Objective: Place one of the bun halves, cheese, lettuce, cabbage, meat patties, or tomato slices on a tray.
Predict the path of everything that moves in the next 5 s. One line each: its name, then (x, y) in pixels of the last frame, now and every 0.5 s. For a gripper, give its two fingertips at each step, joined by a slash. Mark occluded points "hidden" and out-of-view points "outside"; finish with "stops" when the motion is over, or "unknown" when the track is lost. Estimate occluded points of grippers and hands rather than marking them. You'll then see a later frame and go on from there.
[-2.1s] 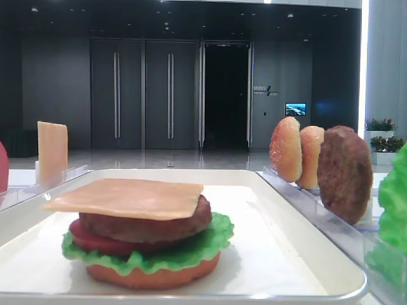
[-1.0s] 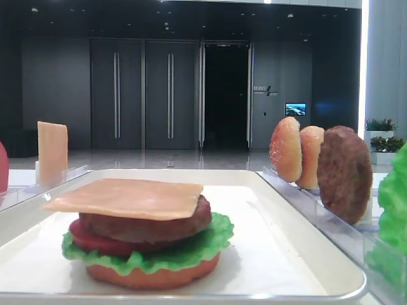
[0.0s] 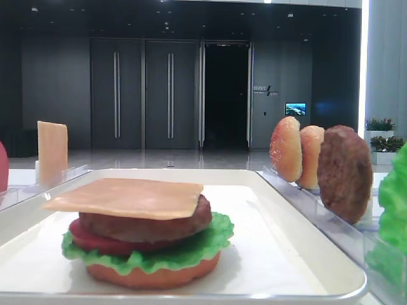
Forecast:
sesame bun top half: (286, 149) (286, 149) (286, 149) (286, 149) (286, 149) (286, 149) (286, 149) (286, 149) (286, 149) (283, 147) (279, 136)
black robot gripper: outside outside (386, 59)/(405, 68) (321, 57)/(377, 67) (245, 55)/(299, 66) (243, 81)/(294, 91) (252, 99)/(302, 107) (258, 111)/(308, 118) (257, 133)/(302, 139) (272, 135)/(292, 135) (268, 123)/(288, 124)

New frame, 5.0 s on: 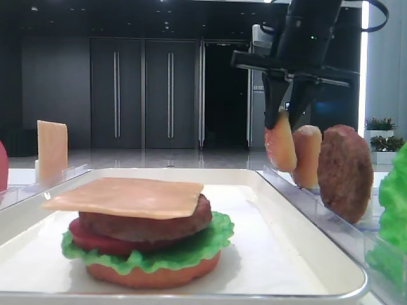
sesame bun top half: (280, 140) (260, 85) (184, 26) (104, 28) (74, 96) (98, 123) (115, 124) (119, 139) (135, 152) (146, 171) (149, 176)
black robot gripper: (270, 128)/(289, 129) (253, 70)/(274, 72) outside outside (71, 36)/(106, 76) (99, 68)/(128, 106) (118, 71)/(145, 108) (122, 90)/(155, 131) (135, 113)/(179, 166) (165, 131)/(225, 187) (247, 78)/(298, 135)

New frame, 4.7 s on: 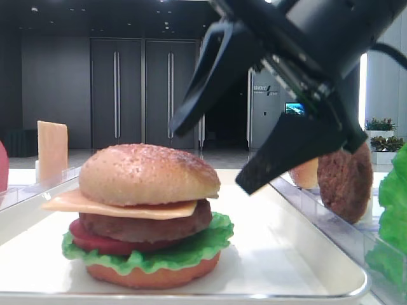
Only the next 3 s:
black robot gripper: (174, 130)/(242, 187) (288, 49)/(330, 107) (356, 0)/(383, 58) outside outside outside outside

